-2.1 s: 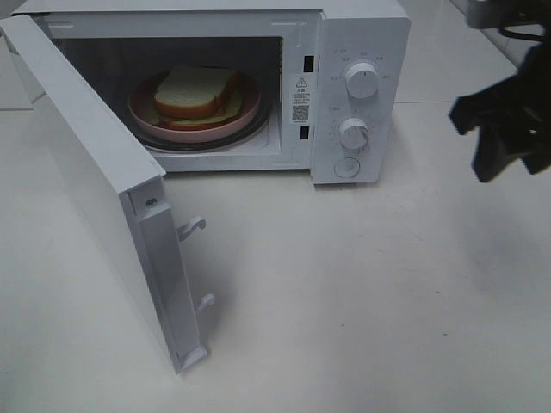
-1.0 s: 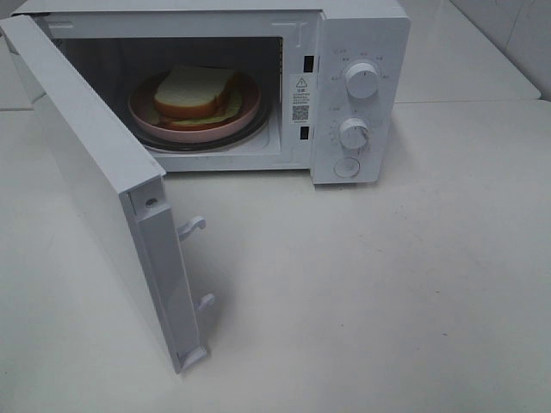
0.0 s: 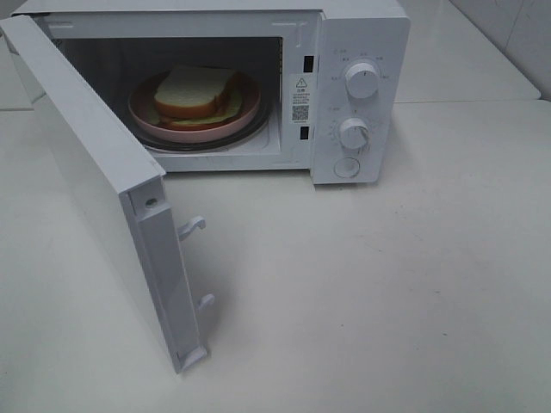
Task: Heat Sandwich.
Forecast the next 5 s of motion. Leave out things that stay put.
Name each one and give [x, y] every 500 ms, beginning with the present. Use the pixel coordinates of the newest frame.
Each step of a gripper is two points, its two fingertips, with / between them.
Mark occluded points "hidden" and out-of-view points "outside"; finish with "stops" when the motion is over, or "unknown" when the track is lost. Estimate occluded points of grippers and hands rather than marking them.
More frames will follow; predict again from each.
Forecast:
white microwave door: [102, 183] [102, 183] [102, 183] [102, 183] [102, 183] [102, 183] [102, 183] [102, 183] [102, 183] [102, 183] [135, 165]
left gripper: outside outside outside outside outside outside outside outside outside [19, 146]/[54, 157] [79, 138]/[107, 150]

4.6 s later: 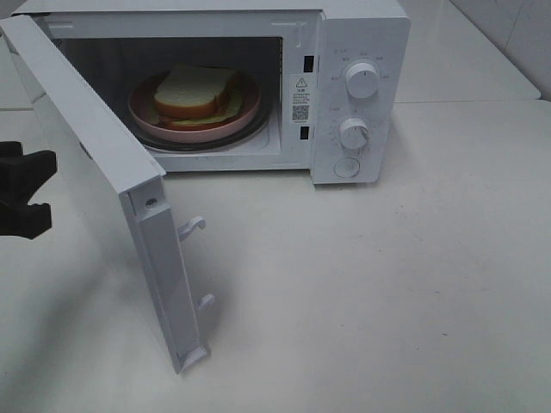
white microwave door: [102, 183] [143, 161] [168, 135] [175, 117] [177, 110] [177, 107] [177, 105] stops
left gripper: [19, 146]/[54, 157] [94, 136]/[121, 148] [158, 110]/[182, 126] [167, 100]/[188, 116] [198, 94]/[222, 103] [218, 87]/[247, 92] [219, 78]/[251, 81] [213, 72]/[244, 75] [206, 66]/[238, 70] [185, 81]/[216, 93] [163, 97]/[195, 116]

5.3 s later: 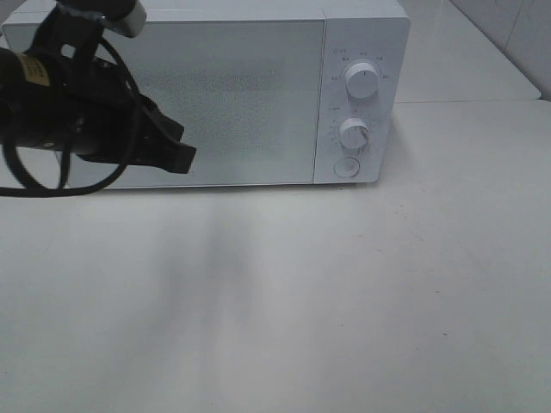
left gripper: [151, 106]/[182, 130] [26, 109]/[62, 148] outside outside outside outside outside outside outside outside outside

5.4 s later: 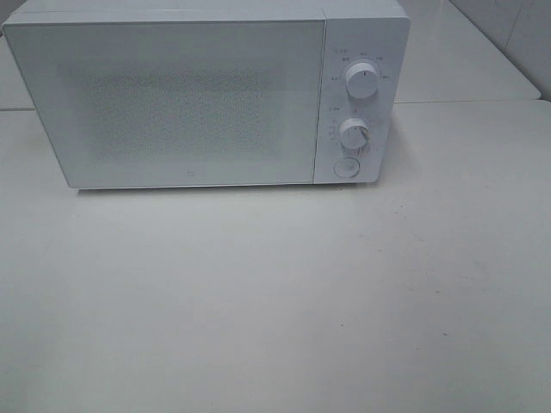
right gripper: outside outside outside outside [410, 97]/[475, 77] [363, 122]/[424, 113] [346, 128]/[407, 125] [331, 131]/[393, 129] [325, 145]/[388, 142] [328, 148]/[389, 145] [325, 149]/[385, 147]

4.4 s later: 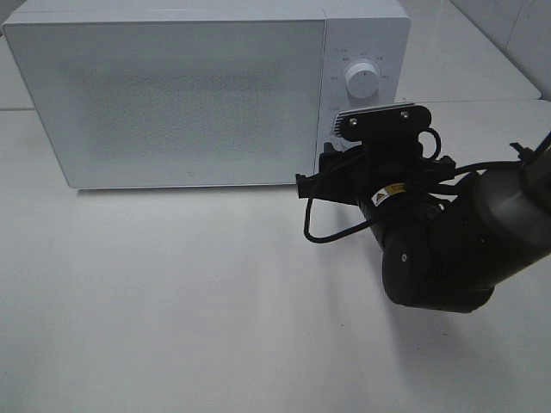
right gripper: [328, 147]/[389, 145] [327, 150]/[387, 147] [325, 142]/[384, 141] [331, 133]/[386, 132] [330, 132]/[384, 131] [329, 134]/[381, 133] [335, 134]/[372, 133] [338, 131]/[370, 137] [344, 126]/[364, 141] [350, 121]/[358, 146] [355, 118]/[353, 149]

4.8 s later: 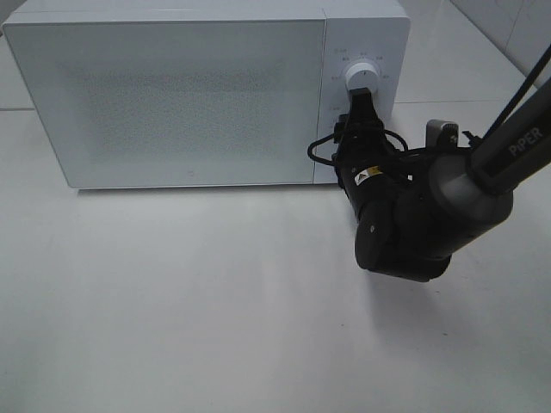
right gripper: [354, 118]/[354, 149] [356, 117]/[352, 150] [357, 116]/[349, 151] [359, 115]/[347, 152] [358, 103]/[355, 172] [370, 127]/[386, 191] [348, 123]/[388, 105] outside outside outside outside

